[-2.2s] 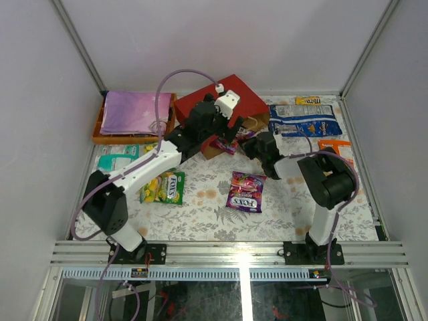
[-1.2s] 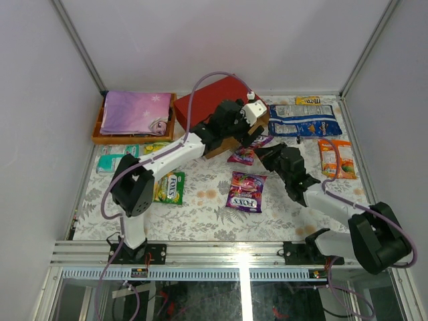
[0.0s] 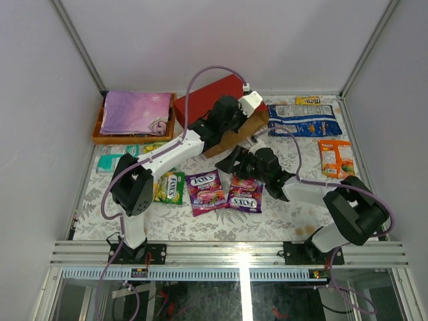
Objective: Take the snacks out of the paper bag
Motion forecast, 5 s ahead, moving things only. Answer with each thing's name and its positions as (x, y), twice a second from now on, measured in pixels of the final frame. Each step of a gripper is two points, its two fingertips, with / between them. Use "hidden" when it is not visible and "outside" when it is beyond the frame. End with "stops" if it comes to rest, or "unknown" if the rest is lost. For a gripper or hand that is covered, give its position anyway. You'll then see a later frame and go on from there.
red paper bag: (221, 114) (221, 114) (222, 113) (223, 113) (222, 112) (220, 108) (208, 91) (205, 79) stops
purple and white candy packet: hidden hidden hidden hidden hidden (237, 115) (261, 146) (268, 167) (240, 153) (207, 132) (189, 126)
robot's left gripper: (239, 115)/(240, 115) (235, 110)/(235, 110) (235, 112)/(235, 113) (234, 112)/(234, 112) (225, 93)/(226, 93) (209, 71)/(210, 71) (183, 35)/(183, 35) (181, 38)/(182, 38) (167, 42)/(189, 38) (109, 15)/(132, 1) (131, 79)/(149, 65)
robot's right gripper: (216, 164)/(228, 168) (217, 135)/(220, 143) (218, 117)/(221, 129) (216, 117)/(216, 118) (234, 130)/(234, 130) (239, 119)/(239, 119) (270, 148)/(270, 148) (274, 174)/(274, 174) (241, 155)/(241, 155) (209, 131)/(209, 131) (197, 130)/(197, 130)

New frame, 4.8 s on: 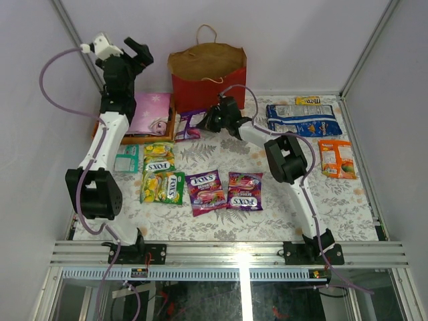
purple Fox's candy packet: (205, 192) (205, 192) (205, 192) (205, 192) (205, 192) (205, 192) (205, 192) (205, 192) (210, 181) (221, 148) (220, 133)
robot's left gripper: (122, 59)/(141, 46) (142, 92)/(158, 79) (146, 92)/(163, 81) (133, 74)/(148, 60) (144, 73)/(159, 60) (131, 73)/(146, 58) (122, 108)/(137, 92) (153, 127)/(163, 119) (186, 128)/(186, 127) (192, 128)/(192, 128) (190, 127)/(190, 127)
robot's right gripper: (198, 127)/(198, 127) (196, 127)/(200, 129) (232, 113)/(242, 117) (252, 78)/(261, 84) (240, 85)/(250, 90) (253, 92)/(267, 98) (225, 163)/(238, 163) (211, 177)/(219, 176) (218, 169)/(218, 169) (234, 131)/(234, 131) (227, 115)/(239, 120)

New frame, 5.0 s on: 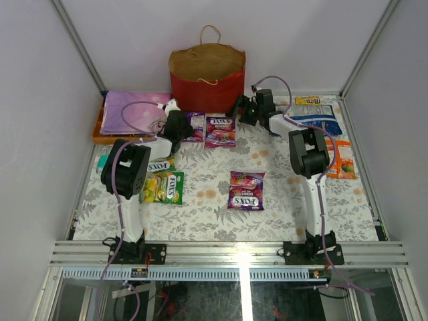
purple Fox's candy packet: (246, 191) (246, 191) (246, 191) (244, 177) (253, 137) (253, 130) stops
robot's left gripper: (190, 127)/(190, 127) (187, 125)/(187, 125) (186, 126)/(186, 126) (185, 126)/(185, 126) (183, 124)/(183, 124) (180, 122)/(180, 122) (168, 114)/(168, 114) (147, 112)/(147, 112) (144, 112)/(144, 112) stops
robot's right gripper: (227, 115)/(240, 120) (252, 156)/(267, 161) (254, 180)/(261, 183) (253, 169)/(254, 169) (262, 124)/(262, 124) (257, 115)/(268, 119) (230, 126)/(245, 127) (175, 180)/(187, 177) (168, 180)/(178, 181) (175, 189)/(175, 189) (166, 190)/(178, 186)

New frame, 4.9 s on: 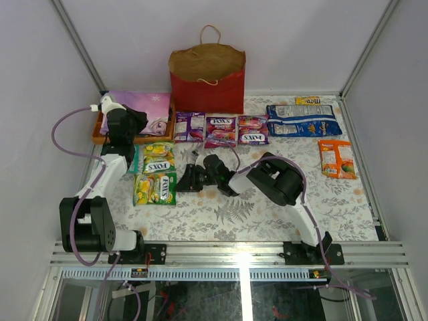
green Fox's candy packet: (155, 189) (155, 189) (156, 190) (172, 194) (187, 194) (202, 178) (204, 179) (200, 177) (192, 171) (192, 164) (192, 162)
robot's left gripper: (144, 113)/(144, 113) (134, 112)/(134, 112) (126, 98)/(127, 97) (127, 99)/(127, 99) (129, 99)/(129, 99) (128, 99)/(129, 98) (131, 102)/(131, 102) (132, 103)/(132, 103) (132, 104)/(132, 104) (133, 105)/(133, 105) (137, 106)/(137, 106)
robot's right gripper: (173, 189)/(178, 190) (162, 204)/(173, 187) (146, 194)/(151, 174) (156, 202)/(159, 183) (181, 186)/(198, 176) (200, 165)/(220, 168) (200, 171)/(221, 166) (193, 177)/(209, 171) (185, 173)/(201, 166) (188, 163)/(206, 156) (284, 119)/(304, 128)

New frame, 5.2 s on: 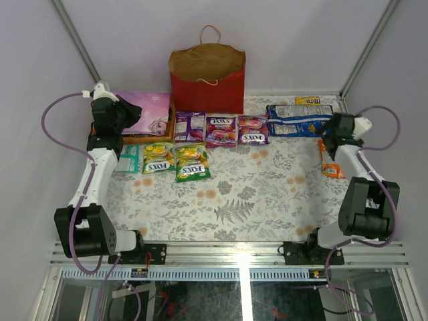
orange snack packet: (336, 159) (336, 159) (333, 160) (322, 166) (290, 173) (253, 181) (250, 181) (245, 178) (239, 167) (236, 163) (236, 162)
robot's left gripper: (140, 108)/(140, 107) (142, 108)/(143, 108) (143, 108)/(143, 108) (143, 108)/(144, 108) (144, 108)/(144, 108) (144, 108)/(144, 107) (143, 108)/(144, 107) (143, 108)/(144, 107) (143, 108)/(144, 107) (146, 108)/(147, 108) (161, 120)/(179, 117)
robot's right gripper: (322, 133)/(337, 150) (332, 149)/(344, 166) (323, 152)/(332, 170) (305, 155)/(314, 173) (258, 162)/(272, 176) (211, 181)/(230, 185) (238, 170)/(259, 174) (243, 175)/(263, 178) (236, 164)/(253, 170) (234, 159)/(252, 167) (245, 143)/(268, 145)

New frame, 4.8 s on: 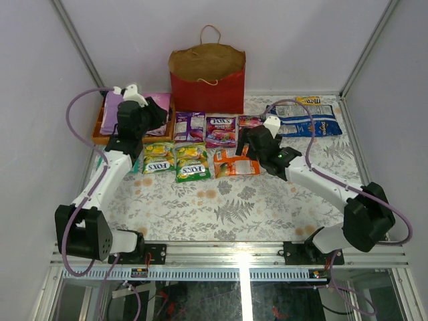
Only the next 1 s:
robot's left gripper: (158, 113)/(165, 111) (168, 123)/(189, 122) (167, 122)/(189, 121)
robot's right gripper: (240, 147)/(262, 151) (266, 143)/(288, 147) (265, 142)/(287, 146)

